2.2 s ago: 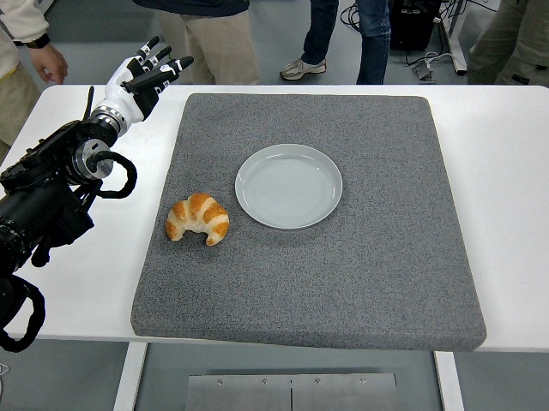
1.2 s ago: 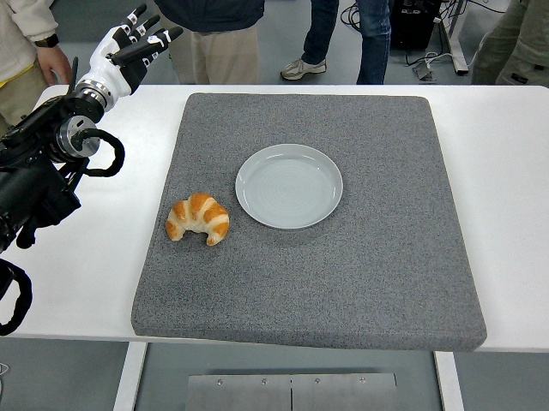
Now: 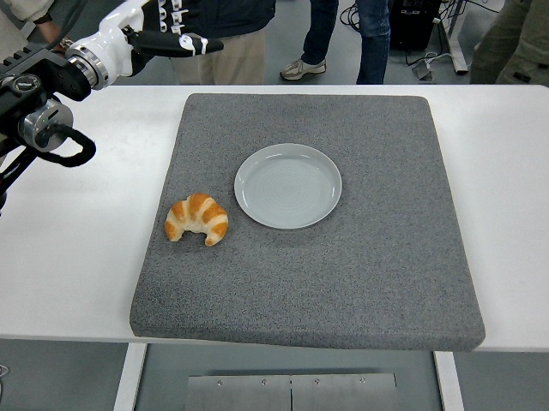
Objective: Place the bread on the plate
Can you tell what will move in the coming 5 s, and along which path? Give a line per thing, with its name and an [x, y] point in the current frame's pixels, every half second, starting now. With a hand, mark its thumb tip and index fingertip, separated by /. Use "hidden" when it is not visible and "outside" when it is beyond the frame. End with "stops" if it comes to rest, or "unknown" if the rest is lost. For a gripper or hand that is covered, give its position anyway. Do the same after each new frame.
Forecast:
croissant bread: [197, 218] [197, 218] [197, 218] [197, 218] [197, 218] [197, 218] [197, 217] [197, 216] [200, 212] [202, 195] [195, 150]
five-fingered robot hand: [221, 45]/[197, 0] [197, 142]/[200, 60] [185, 194]/[205, 116] [192, 224]/[215, 148] [201, 238]/[224, 165] [206, 236]/[227, 164] [205, 235]/[227, 164] [205, 235]/[227, 165] [208, 231]/[228, 178] [209, 212]/[227, 183] [203, 168]/[221, 137]

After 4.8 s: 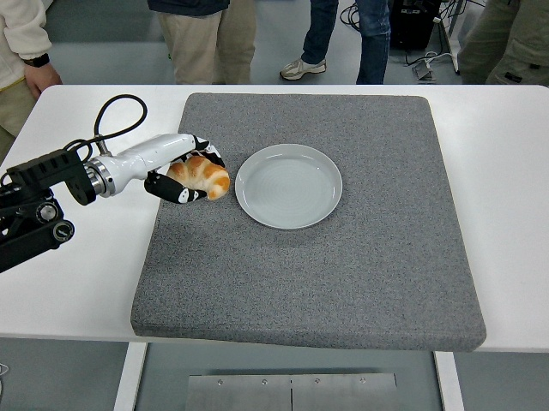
croissant bread: [198, 177] [191, 113] [199, 65] [251, 43] [302, 55] [328, 92] [314, 136] [305, 165] [298, 179] [290, 175] [286, 176]
five-fingered robot hand: [206, 194]/[224, 165] [198, 132]/[218, 100] [208, 86]/[228, 53] [258, 65]/[283, 26] [307, 77]/[333, 30] [331, 112]/[361, 77] [316, 152]/[343, 126] [307, 180]/[332, 156] [301, 194]/[324, 170] [294, 190]/[315, 165] [293, 191]/[325, 145]

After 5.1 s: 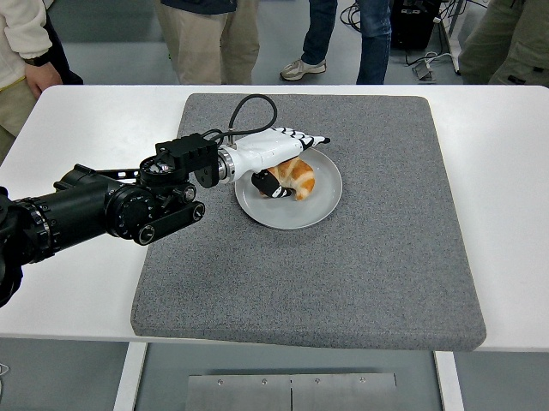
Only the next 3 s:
five-fingered robot hand: [293, 192]/[329, 140] [284, 169]/[325, 104] [297, 119]/[316, 37] [284, 73]/[272, 7] [247, 38]/[211, 2] [206, 37]/[164, 14] [204, 45]/[166, 28]

